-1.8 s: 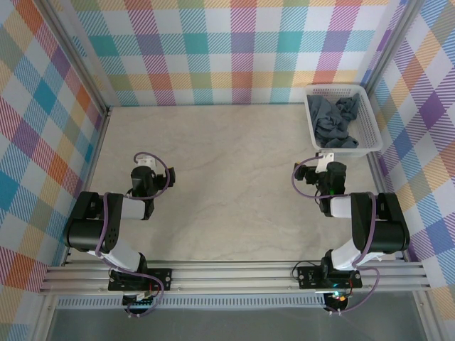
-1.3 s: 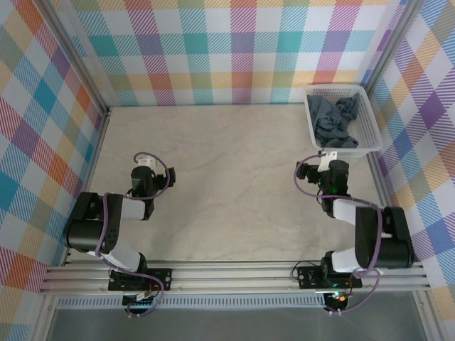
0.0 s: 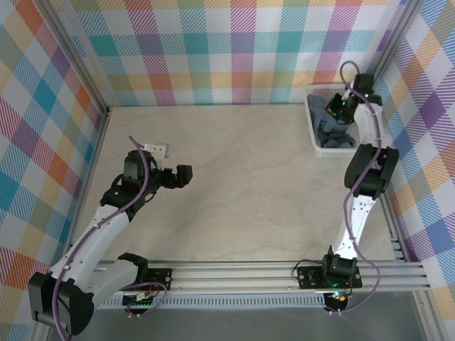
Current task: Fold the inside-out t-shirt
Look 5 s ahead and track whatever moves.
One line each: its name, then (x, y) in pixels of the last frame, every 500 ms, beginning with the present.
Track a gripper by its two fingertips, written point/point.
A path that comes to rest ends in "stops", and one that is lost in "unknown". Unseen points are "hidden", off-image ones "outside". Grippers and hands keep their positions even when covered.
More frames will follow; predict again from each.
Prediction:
blue-gray t-shirt: (332, 122) (303, 135) (274, 149) (249, 159) (244, 159) (231, 141) (237, 138) (243, 158) (240, 181) (239, 168) (238, 145)
robot's left gripper: (165, 165)/(189, 168) (166, 146)/(190, 146) (178, 154)/(198, 153) (214, 157)/(233, 157) (231, 142)/(233, 142) (161, 80)/(161, 80) (157, 74)/(157, 74) (185, 101)/(185, 101) (175, 142)/(189, 139) (173, 156)/(189, 152) (175, 131)/(175, 131)
robot's right gripper: (327, 110)/(327, 110) (306, 29)/(306, 30) (262, 143)/(276, 146) (282, 176)/(289, 177) (285, 163)/(285, 163) (328, 124)/(329, 124) (344, 97)/(344, 97) (311, 122)/(311, 122) (290, 158)/(301, 164) (287, 169)/(292, 170) (293, 137)/(293, 137)

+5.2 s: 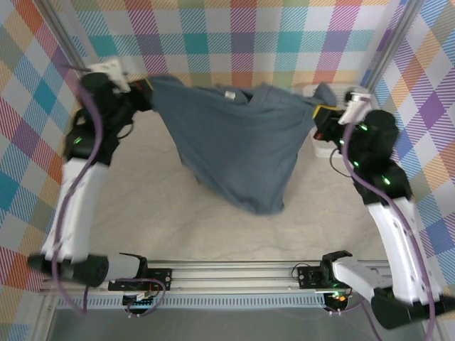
blue-gray t-shirt: (238, 136) (226, 120) (232, 154) (235, 172) (235, 171) (235, 171) (235, 171) (234, 168) (234, 165) (236, 163) (238, 159)
robot's left gripper: (146, 83)/(146, 83) (89, 45)/(89, 45) (162, 85)/(165, 84) (160, 90)/(178, 87) (217, 173)/(226, 201) (216, 185)/(222, 214) (216, 186)/(223, 214) (252, 200)/(260, 225) (229, 183)/(233, 187) (239, 174)/(239, 174) (242, 153)/(242, 153)
robot's right gripper: (319, 107)/(319, 107) (362, 67)/(362, 67) (299, 73)/(303, 74) (287, 96)/(301, 100) (289, 201)/(302, 211) (283, 220)/(293, 229) (284, 221)/(284, 221) (277, 195)/(277, 196) (281, 193)/(281, 193) (256, 187)/(266, 187) (235, 182)/(235, 182)

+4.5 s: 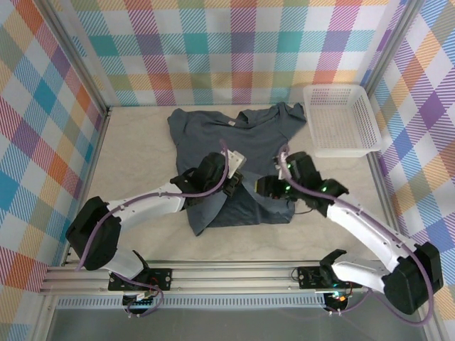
blue-gray t-shirt: (236, 163) (238, 159) (238, 149) (239, 144) (242, 146) (242, 148) (240, 155) (243, 160) (247, 165) (241, 170) (235, 175)
robot's left gripper: (239, 175)/(239, 175) (242, 153)/(242, 153) (247, 134)/(248, 134) (248, 119)/(248, 119) (270, 97)/(271, 97) (285, 97)/(286, 97) (259, 93)/(259, 94) (184, 132)/(184, 132) (172, 154)/(189, 151) (233, 143)/(241, 140) (224, 136)/(224, 136)
robot's right gripper: (257, 186)/(267, 187) (235, 183)/(235, 183) (243, 148)/(243, 147) (234, 148)/(234, 148) (229, 156)/(235, 156) (215, 160)/(235, 161) (226, 176)/(227, 176) (241, 155)/(242, 155) (252, 121)/(253, 121) (245, 126)/(245, 127) (260, 192)/(261, 192)

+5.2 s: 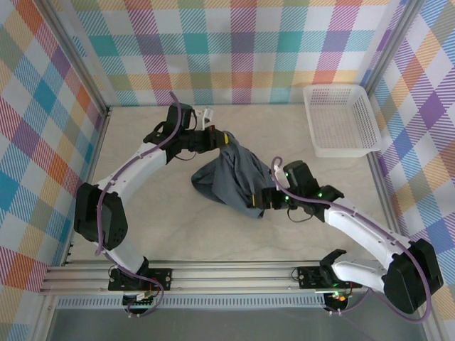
robot's left gripper: (228, 141)/(228, 141) (229, 145)/(229, 145) (206, 142)/(218, 141) (215, 154)/(232, 164) (237, 144)/(237, 144) (235, 143)/(235, 143) (233, 144)/(233, 144) (211, 148)/(220, 148) (222, 157)/(229, 159) (232, 151)/(232, 151) (231, 149)/(231, 148)
robot's right gripper: (254, 199)/(266, 198) (237, 169)/(237, 169) (245, 144)/(245, 144) (241, 148)/(241, 148) (262, 142)/(262, 142) (263, 161)/(270, 162) (236, 163)/(236, 163) (240, 153)/(240, 153) (241, 152)/(241, 152) (249, 151)/(249, 151) (249, 167)/(255, 164)

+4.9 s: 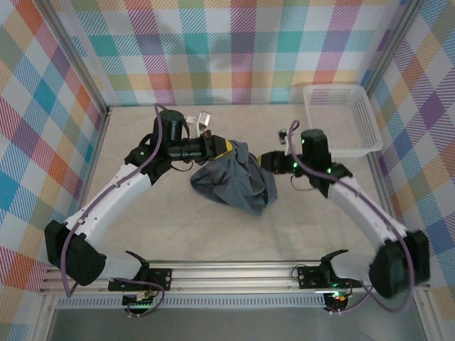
robot's left gripper: (231, 147)/(231, 147) (231, 148)/(231, 148) (211, 133)/(211, 133) (195, 150)/(206, 151) (216, 143)/(227, 158) (225, 135)/(225, 135) (227, 133)/(227, 134) (228, 138)/(229, 138) (215, 134)/(215, 134) (199, 152)/(211, 161) (217, 152)/(227, 147)
robot's right gripper: (258, 160)/(262, 160) (234, 159)/(243, 152) (231, 152)/(232, 152) (242, 145)/(242, 145) (240, 152)/(240, 152) (239, 152)/(239, 152) (261, 149)/(266, 151) (236, 159)/(247, 152) (232, 151)/(232, 151) (236, 153)/(236, 153) (236, 154)/(236, 154)

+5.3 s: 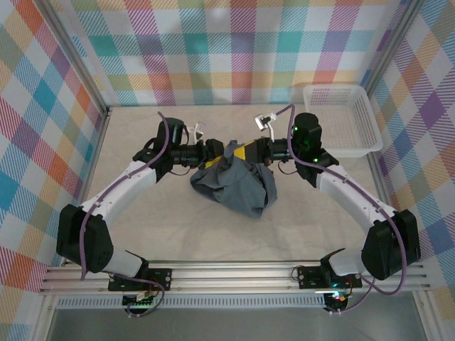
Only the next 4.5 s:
blue-gray t-shirt: (237, 181) (237, 181) (234, 178) (237, 184) (233, 188) (230, 191) stops
robot's left gripper: (220, 158)/(227, 152) (224, 157)/(224, 157) (215, 146)/(215, 145) (216, 183)/(216, 183) (179, 196)/(194, 193) (190, 220)/(203, 217) (204, 219)/(213, 215) (205, 215)/(205, 215) (178, 211)/(178, 211) (167, 211)/(170, 209)
robot's right gripper: (235, 153)/(235, 153) (235, 153)/(235, 153) (253, 170)/(255, 171) (252, 162)/(263, 164) (257, 173)/(270, 175) (251, 178)/(264, 181) (231, 187)/(243, 188) (216, 204)/(227, 204) (240, 198)/(250, 200) (241, 197)/(251, 199)

